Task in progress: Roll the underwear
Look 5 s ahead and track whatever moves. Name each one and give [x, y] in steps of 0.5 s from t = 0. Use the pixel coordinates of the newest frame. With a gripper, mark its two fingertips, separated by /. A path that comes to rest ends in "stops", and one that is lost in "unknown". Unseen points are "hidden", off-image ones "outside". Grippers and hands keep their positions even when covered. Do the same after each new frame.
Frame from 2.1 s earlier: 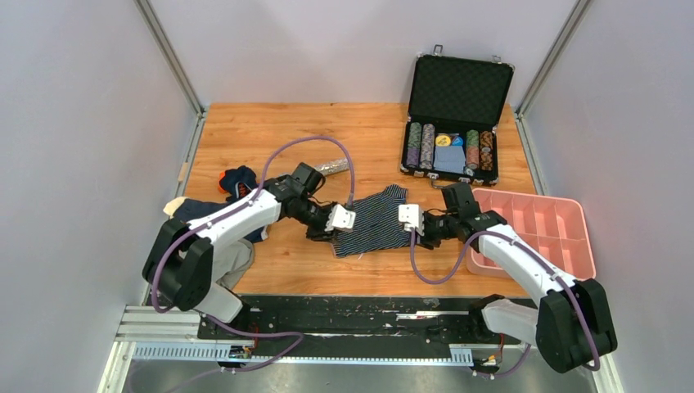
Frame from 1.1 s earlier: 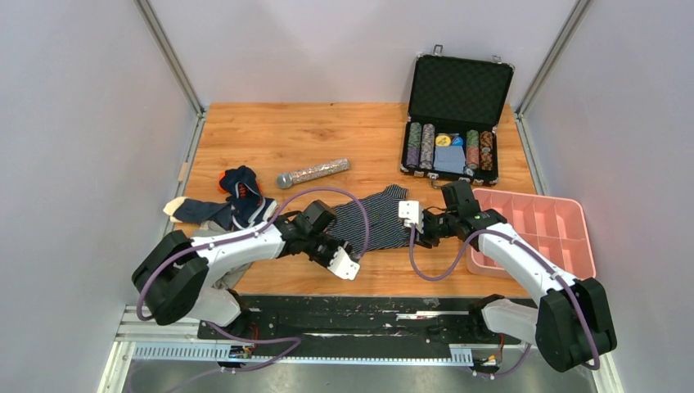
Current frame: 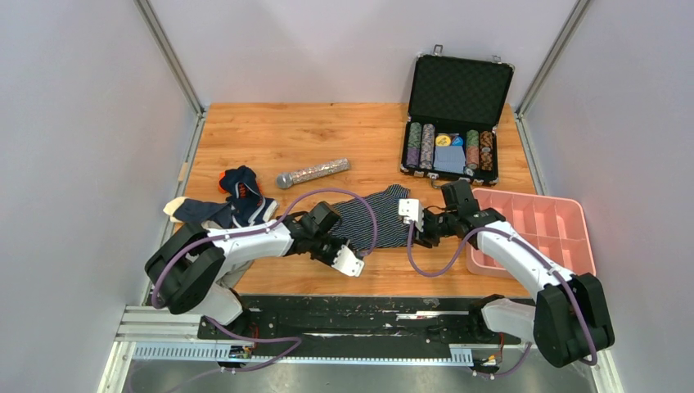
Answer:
robot's left gripper: [340, 252]/[337, 258] [339, 249]/[339, 249] [337, 229]/[337, 229] [337, 236]/[337, 236] stops

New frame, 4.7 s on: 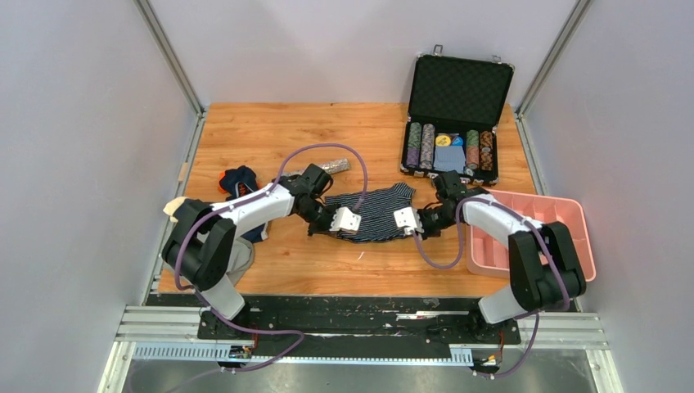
navy striped underwear: [371, 214] [375, 226] [376, 229] [374, 225] [373, 220] [377, 214] [379, 210] [378, 206] stops
robot's left gripper: [336, 237]/[336, 237] [335, 243]/[335, 243] [335, 239]/[335, 239] [334, 219]/[334, 219] [337, 204]/[337, 204] [344, 196]/[344, 196] [345, 192]/[345, 192] [339, 203]/[339, 203] [336, 200]/[336, 200] [333, 197]/[334, 197] [330, 170]/[334, 173]
robot's right gripper: [408, 235]/[407, 234] [412, 242]/[412, 240] [414, 245]/[414, 243] [412, 218]/[412, 217] [412, 214]/[412, 214] [416, 209]/[416, 209] [416, 200]/[416, 200] [416, 191]/[416, 191] [409, 187]/[409, 187] [407, 191]/[409, 191] [409, 173]/[416, 171]

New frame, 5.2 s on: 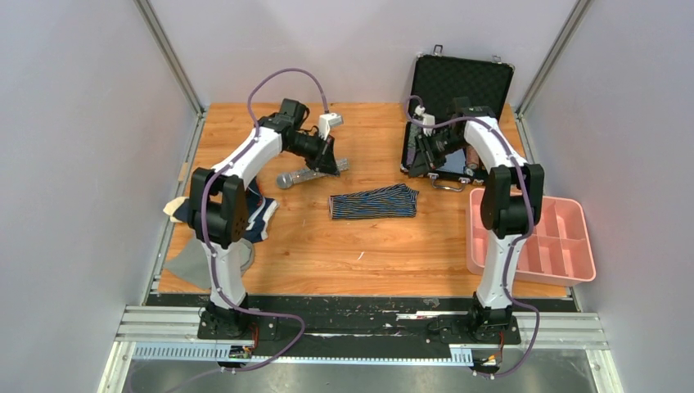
navy striped underwear: [375, 203] [374, 203] [373, 202] [360, 208] [354, 210] [354, 211] [356, 214] stops
robot's left gripper: [341, 175]/[341, 175] [346, 197]/[346, 197] [337, 201]/[337, 201] [328, 224]/[328, 224] [319, 213]/[323, 214] [319, 219]/[328, 220] [330, 238]/[335, 238] [339, 245]/[348, 246] [338, 194]/[345, 219] [347, 251]/[337, 269] [351, 256]/[339, 270]
robot's right gripper: [409, 176]/[412, 175] [399, 192]/[400, 192] [396, 194]/[397, 194] [376, 190]/[377, 189] [366, 185]/[370, 182] [376, 202]/[393, 203] [369, 195]/[379, 198] [370, 190]/[382, 193] [385, 198]/[395, 166] [377, 261]/[370, 240] [375, 265]/[367, 251]

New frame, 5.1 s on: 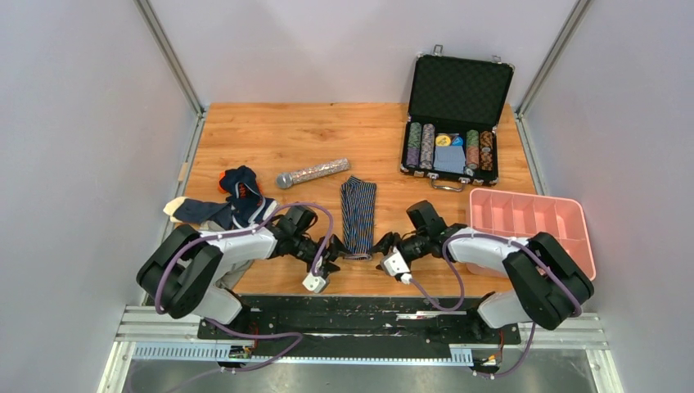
navy striped underwear: [359, 217] [359, 217] [359, 216] [359, 214] [360, 216] [361, 217] [361, 219] [362, 219] [368, 223] [372, 229] [373, 232]
robot's left gripper: [351, 255]/[340, 269] [351, 254]/[342, 264] [351, 255]/[346, 261] [354, 246]/[346, 258] [354, 238]/[346, 255] [354, 238]/[345, 260] [359, 241]/[355, 263] [357, 247]/[356, 251] [358, 246]/[358, 246] [360, 259]/[360, 259] [358, 258]/[358, 258]
robot's right gripper: [375, 267]/[367, 253] [371, 263]/[363, 250] [366, 256]/[360, 246] [364, 251]/[362, 248] [366, 251]/[364, 247] [366, 249]/[365, 245] [367, 250]/[365, 246] [368, 252]/[366, 248] [371, 251]/[370, 248] [374, 261]/[373, 258] [378, 262]/[377, 244]

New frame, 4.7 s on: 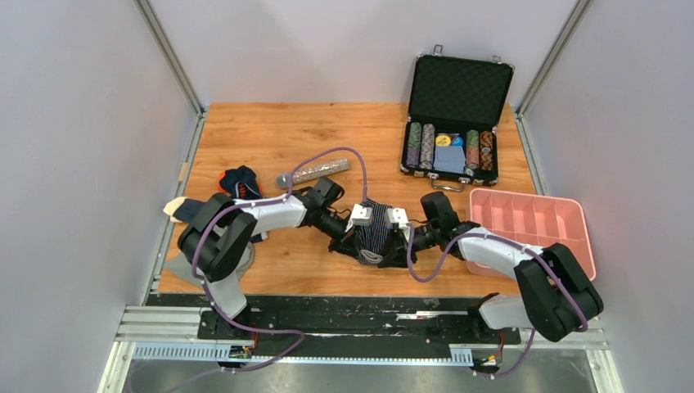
navy striped underwear: [373, 232] [373, 231] [372, 235] [372, 236] [371, 239] [372, 245] stops
robot's left gripper: [362, 258]/[362, 258] [359, 259]/[359, 259] [359, 266]/[359, 266] [360, 267]/[360, 267] [358, 269]/[358, 269] [357, 273]/[357, 273] [360, 276]/[360, 276] [355, 271]/[356, 272] [337, 227]/[343, 236] [357, 225]/[362, 258] [356, 251]/[355, 271]
robot's right gripper: [377, 266]/[375, 257] [378, 247]/[380, 228] [370, 274]/[372, 256] [367, 269]/[372, 249] [367, 268]/[370, 259] [369, 269]/[370, 267] [373, 271]/[375, 270] [368, 270]/[370, 270] stops

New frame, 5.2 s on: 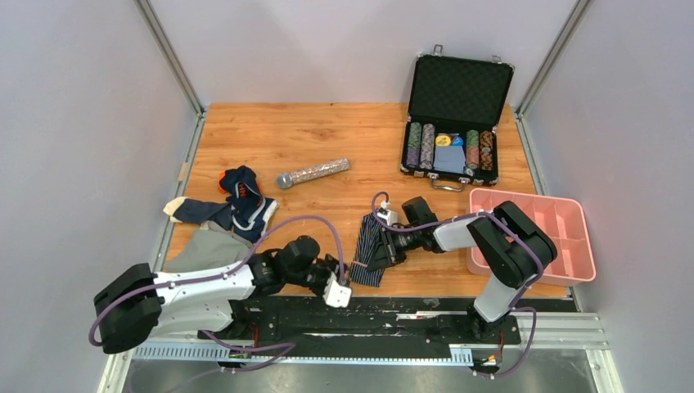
navy striped underwear: [371, 250] [371, 250] [371, 250] [371, 250] [372, 250] [376, 243] [381, 236] stops
robot's left gripper: [350, 269]/[345, 287] [362, 267]/[355, 283] [362, 273]/[357, 282] [356, 278]/[348, 290] [365, 271]/[361, 278] [364, 275]/[364, 275] [369, 272]/[369, 272] [373, 267]/[373, 267] stops
robot's right gripper: [368, 269]/[370, 269] [368, 268]/[370, 269] [368, 269]/[369, 269] [368, 268]/[370, 268] [368, 268]/[370, 268] [370, 265]/[372, 266] [413, 190]/[424, 177] [411, 279]/[411, 257] [385, 288]/[381, 268] [381, 277]/[380, 259] [382, 269]/[382, 265]

